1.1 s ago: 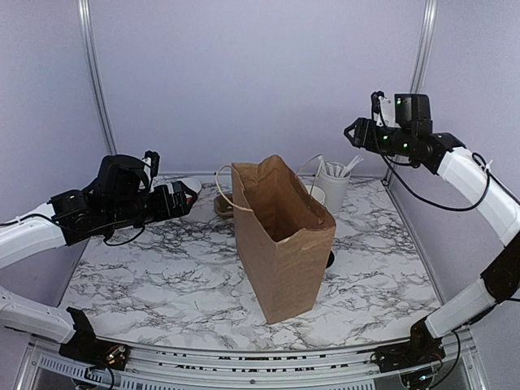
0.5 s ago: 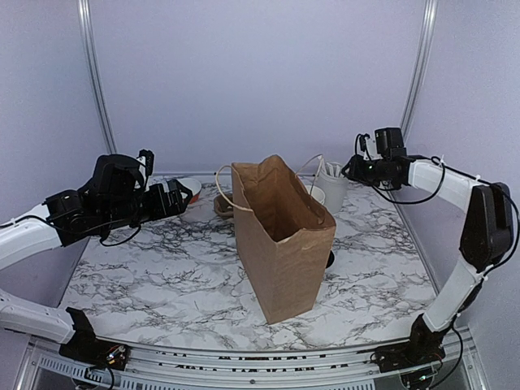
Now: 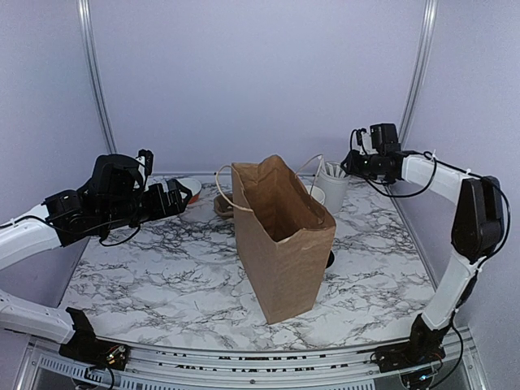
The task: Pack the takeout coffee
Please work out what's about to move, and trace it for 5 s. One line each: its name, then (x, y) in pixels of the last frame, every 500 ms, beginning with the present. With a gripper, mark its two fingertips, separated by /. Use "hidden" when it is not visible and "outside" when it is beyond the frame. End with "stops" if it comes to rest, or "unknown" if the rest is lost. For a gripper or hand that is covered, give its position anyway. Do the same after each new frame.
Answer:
white paper-wrapped straw: (340, 174) (338, 177) (336, 179) (336, 176) (336, 171) (337, 169) (340, 172) (345, 160) (353, 131) (328, 135) (299, 147)
robot's left gripper: (160, 203)/(190, 194) (160, 203)/(190, 193) (160, 203)/(190, 193) (160, 203)/(190, 193) (160, 203)/(190, 193) (161, 204)/(191, 194) (162, 204)/(192, 195) (163, 205)/(193, 196) (167, 207)/(197, 198) stops
robot's right gripper: (341, 166)/(349, 168) (337, 169)/(341, 169) (342, 167)/(342, 167) (345, 156)/(345, 156) (348, 148)/(348, 148) (352, 141)/(352, 141) (354, 145)/(354, 145) (361, 137)/(361, 137) (369, 117)/(369, 117) (358, 84)/(358, 84) (319, 123)/(320, 123)

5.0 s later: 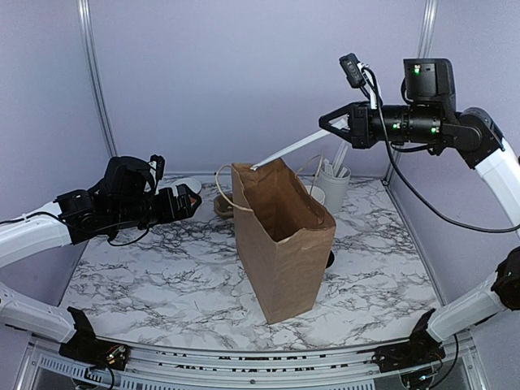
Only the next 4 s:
white paper-wrapped straw: (299, 144) (293, 201) (288, 248) stops
robot's left gripper: (170, 209)/(200, 200) (170, 209)/(200, 200) (163, 207)/(193, 197) (139, 209)/(167, 195) (119, 212)/(148, 202) (102, 215)/(131, 205) (85, 216)/(112, 205) (88, 226)/(116, 218) (94, 221)/(122, 216)
robot's right gripper: (320, 122)/(320, 122) (310, 133)/(318, 130) (318, 128)/(347, 123) (364, 180)/(392, 184) (379, 211)/(405, 218) (389, 217)/(415, 223) (381, 218)/(409, 218) stops

